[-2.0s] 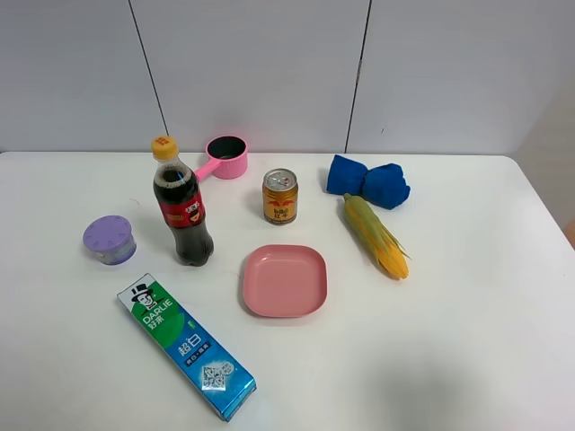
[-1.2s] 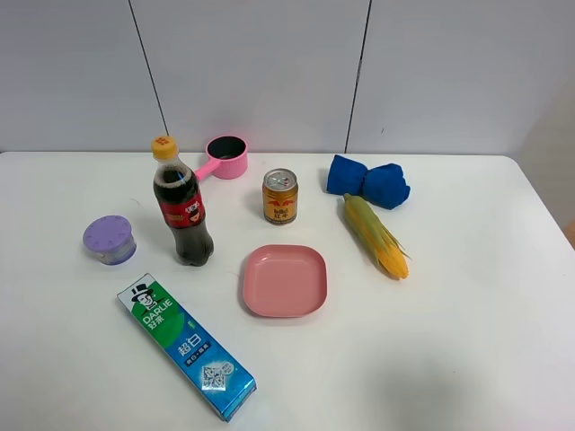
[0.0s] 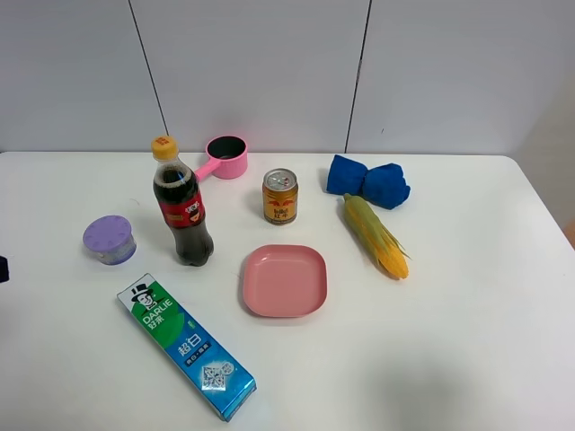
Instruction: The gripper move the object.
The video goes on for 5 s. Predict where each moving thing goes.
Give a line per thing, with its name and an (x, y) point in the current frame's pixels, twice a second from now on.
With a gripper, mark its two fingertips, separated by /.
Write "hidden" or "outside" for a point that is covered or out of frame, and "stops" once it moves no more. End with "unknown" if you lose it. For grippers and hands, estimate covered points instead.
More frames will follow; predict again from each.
black robot gripper: (8, 277)/(7, 261) (48, 251)/(50, 237) (50, 246)/(54, 233) (68, 208)/(71, 200) (83, 219)/(86, 213) (114, 223)/(116, 217) (114, 229)/(115, 223) (116, 232)/(118, 226) (121, 234)/(122, 227) (125, 238)/(124, 228) (115, 242)/(119, 223)

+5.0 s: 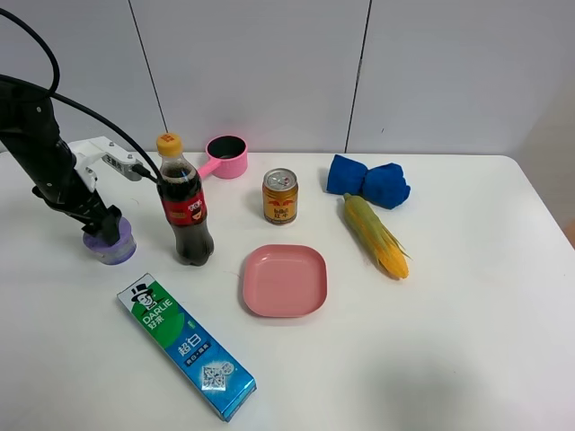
purple-lidded round container: (110, 240) (110, 240) (110, 240) (110, 240) (110, 240) (110, 240) (110, 240) (106, 242) (88, 248) (51, 226) (24, 192)
black robot gripper: (115, 242)/(119, 223) (117, 244)/(118, 223) (122, 246)/(113, 225) (125, 246)/(109, 224) (128, 246)/(109, 225) (130, 250)/(109, 229) (130, 251)/(107, 230) (123, 253)/(104, 232) (104, 261)/(87, 237) (71, 237)/(52, 215) (39, 207)/(26, 179)

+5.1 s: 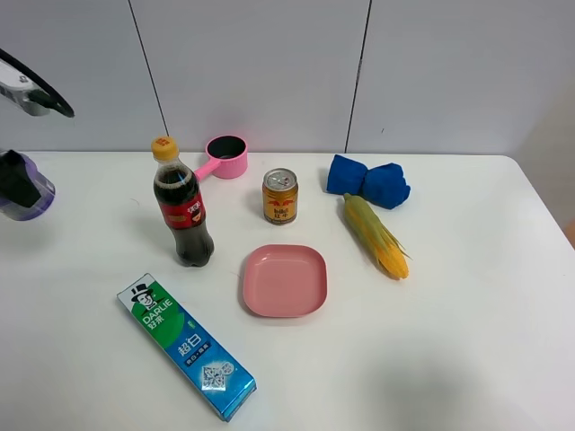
purple-lidded round container: (21, 187) (20, 181) (114, 209) (230, 271) (315, 236) (317, 232) (287, 215) (287, 230) (286, 244) (285, 258) (285, 266)
black robot gripper: (34, 202)/(22, 172) (26, 194)/(18, 164) (127, 242)/(111, 194) (243, 308)/(222, 252) (336, 260)/(301, 234) (334, 256)/(308, 223) (308, 235)/(279, 206) (307, 252)/(277, 222) (306, 265)/(276, 236) (304, 279)/(274, 250) (304, 287)/(275, 256)

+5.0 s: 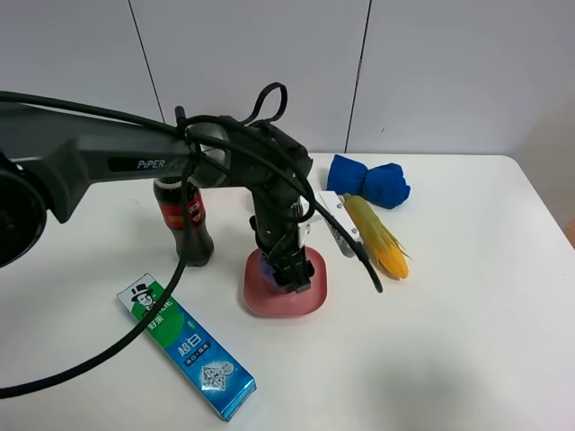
black robot gripper: (304, 288)/(275, 257) (299, 292)/(271, 261) (299, 293)/(272, 262) (297, 297)/(270, 257) (297, 285)/(268, 244) (276, 244)/(249, 210) (177, 146)/(168, 125) outside outside outside outside

